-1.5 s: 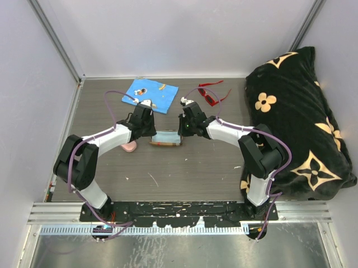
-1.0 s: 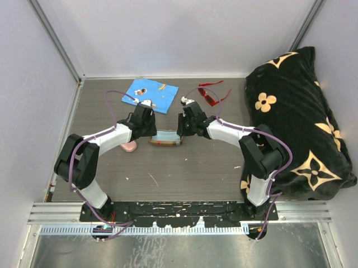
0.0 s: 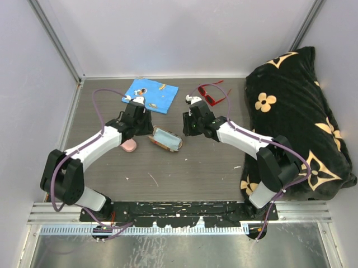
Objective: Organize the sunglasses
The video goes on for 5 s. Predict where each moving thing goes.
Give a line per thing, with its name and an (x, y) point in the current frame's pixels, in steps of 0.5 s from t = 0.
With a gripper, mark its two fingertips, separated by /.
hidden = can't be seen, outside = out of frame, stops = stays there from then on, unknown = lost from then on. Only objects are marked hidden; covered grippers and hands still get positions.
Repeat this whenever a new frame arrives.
red sunglasses: (210, 94) (210, 94) (210, 94) (210, 94) (210, 94) (209, 95) (206, 96) (204, 97) (199, 104) (192, 112) (185, 116)
robot's left gripper: (143, 130)/(152, 129) (131, 136)/(141, 134) (127, 142)/(137, 140) (126, 145)/(136, 143) (124, 147)/(135, 144) (124, 147)/(134, 145) (122, 148)/(132, 146) (127, 142)/(137, 140) (140, 129)/(150, 125) (146, 126)/(155, 124) (150, 104)/(161, 103)
robot's right gripper: (184, 131)/(190, 130) (199, 123)/(207, 122) (220, 96)/(227, 100) (219, 91)/(225, 97) (215, 97)/(221, 102) (215, 100)/(218, 102) (217, 102)/(218, 103) (223, 99)/(224, 100) (210, 115)/(211, 115) (208, 114)/(209, 114) (201, 109)/(202, 108)

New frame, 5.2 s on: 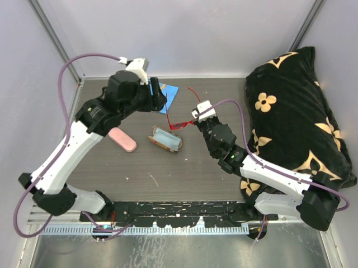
red sunglasses: (183, 117) (183, 115) (183, 114) (183, 116) (185, 119) (184, 120) (182, 117) (181, 113) (180, 110) (179, 108) (178, 107)
robot's left gripper: (153, 98)/(166, 99) (159, 101)/(172, 103) (163, 97)/(170, 99) (167, 97)/(167, 97) (168, 99)/(168, 99) (167, 102)/(168, 102) (162, 96)/(163, 97) (167, 95)/(167, 96) (171, 96)/(172, 97) (176, 99)/(176, 99) (177, 99)/(177, 100)
robot's right gripper: (202, 107)/(204, 106) (204, 104)/(205, 103) (204, 104)/(205, 103) (203, 106)/(205, 105) (192, 115)/(207, 107) (198, 124)/(213, 115) (204, 117)/(218, 119) (204, 105)/(216, 111) (195, 112)/(205, 118) (189, 115)/(197, 121) (187, 118)/(193, 122)

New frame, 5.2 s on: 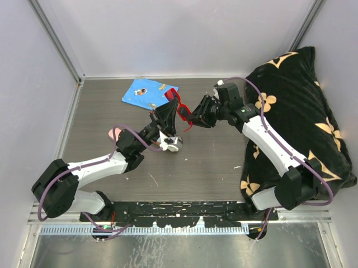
red sunglasses: (178, 107) (178, 107) (178, 107) (179, 108) (191, 117) (203, 126) (210, 134) (208, 141) (207, 147) stops
robot's left gripper: (177, 100)/(178, 100) (178, 100)/(178, 100) (177, 99)/(178, 100) (174, 97)/(183, 107) (166, 100)/(183, 115) (132, 110)/(156, 116) (136, 141)/(157, 145) (134, 148)/(155, 149) (125, 144)/(147, 143) (124, 144)/(147, 145) (124, 141)/(147, 142)
robot's right gripper: (187, 119)/(192, 123) (187, 120)/(190, 123) (188, 121)/(188, 121) (187, 118)/(187, 119) (206, 95)/(206, 96) (233, 110)/(234, 110) (227, 147)/(227, 147) (219, 154)/(222, 154) (216, 150)/(224, 152) (207, 138)/(216, 135) (208, 143)/(213, 140)

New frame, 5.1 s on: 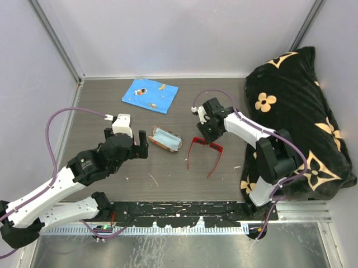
red sunglasses: (206, 150) (206, 149) (203, 147) (207, 153) (210, 154) (210, 154) (210, 153) (211, 152) (214, 149) (216, 143) (213, 139)
robot's left gripper: (125, 141)/(147, 143) (127, 141)/(149, 144) (127, 141)/(149, 143) (129, 141)/(151, 144) (131, 141)/(153, 145) (131, 141)/(153, 144) (131, 141)/(153, 145) (131, 142)/(153, 145) (138, 137)/(160, 140) (154, 116)/(176, 118) (164, 116)/(185, 120)
robot's right gripper: (207, 143)/(211, 141) (207, 144)/(209, 142) (208, 143)/(209, 143) (214, 150)/(215, 150) (215, 149)/(219, 149) (216, 152)/(219, 151) (217, 152)/(218, 151) (216, 151)/(217, 150) (222, 146)/(224, 146) (222, 142)/(223, 142) (219, 136)/(220, 136)

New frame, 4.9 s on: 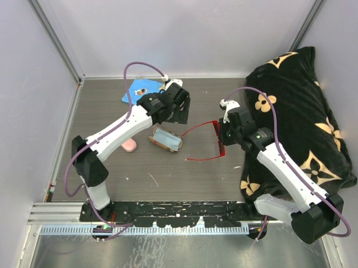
red sunglasses: (214, 139) (212, 138) (210, 136) (213, 131) (219, 122) (218, 119) (216, 121) (216, 124) (217, 126) (218, 128) (218, 132)
robot's left gripper: (161, 116)/(182, 119) (172, 122)/(192, 128) (181, 128)/(202, 134) (184, 122)/(205, 128) (156, 126)/(177, 134) (161, 133)/(182, 139) (178, 119)/(199, 125) (191, 113)/(211, 119) (184, 118)/(204, 125) (141, 142)/(161, 137) (147, 147)/(161, 135)
robot's right gripper: (220, 138)/(221, 137) (217, 134)/(219, 133) (211, 132)/(213, 131) (213, 133)/(214, 132) (222, 120)/(224, 120) (221, 117)/(222, 117) (219, 120)/(220, 121) (217, 124)/(218, 124) (219, 125)/(220, 125) (220, 127)/(221, 127) (220, 133)/(221, 133)

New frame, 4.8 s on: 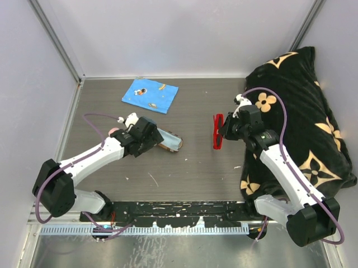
red sunglasses: (218, 132) (218, 132) (218, 133) (218, 133) (216, 135) (211, 141) (206, 147) (199, 151) (190, 157) (182, 159) (178, 159)
brown glasses case with light blue lining: (166, 140) (166, 140) (167, 139) (169, 139) (171, 143) (170, 151) (170, 159) (168, 162) (169, 163) stops
robot's left gripper: (143, 150)/(160, 139) (151, 148)/(163, 137) (157, 145)/(164, 139) (157, 144)/(162, 140) (161, 141)/(163, 140) (159, 146)/(162, 145) (159, 154)/(162, 154) (158, 157)/(161, 157) (158, 160)/(163, 160) (161, 160)/(165, 160) (161, 160)/(167, 160)
robot's right gripper: (220, 131)/(221, 131) (220, 133)/(221, 133) (220, 132)/(221, 133) (220, 132)/(221, 133) (220, 132)/(221, 133) (216, 135)/(217, 135) (207, 146)/(208, 147) (200, 151)/(201, 151) (191, 159)/(192, 159) (182, 157)/(183, 158) (178, 158)/(179, 159)

